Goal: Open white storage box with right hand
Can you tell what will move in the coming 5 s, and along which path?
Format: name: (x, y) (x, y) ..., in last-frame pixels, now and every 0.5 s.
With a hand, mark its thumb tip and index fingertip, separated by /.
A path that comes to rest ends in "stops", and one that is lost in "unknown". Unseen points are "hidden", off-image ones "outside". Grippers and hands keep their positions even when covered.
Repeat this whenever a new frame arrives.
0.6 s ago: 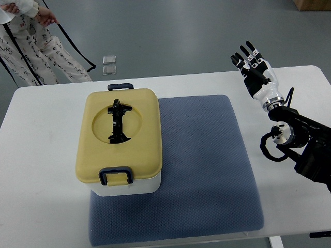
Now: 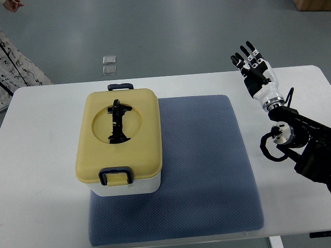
robot hand: (233, 58)/(236, 54) (224, 50)/(229, 44) (216, 42)/(222, 35) (203, 41)/(205, 33) (172, 69)/(147, 64) (141, 97)/(88, 94) (140, 113)/(86, 114) (139, 119)/(96, 123) (133, 121)/(105, 126) (129, 120)/(112, 126) (127, 113)/(112, 121)

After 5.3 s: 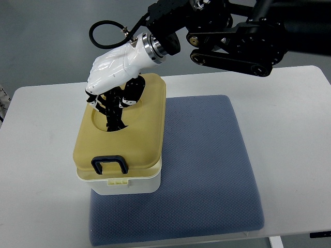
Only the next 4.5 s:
yellow box lid: (121, 121) (157, 115) (193, 109) (222, 107) (210, 127) (208, 133) stops
robot hand: (122, 105)/(106, 113) (161, 99)/(146, 105) (201, 94)/(186, 97) (232, 92)/(217, 93) (221, 113)/(208, 115) (216, 127)/(192, 114) (207, 104)/(189, 78) (215, 67)/(210, 44) (234, 46)/(239, 41) (234, 57)/(238, 54)

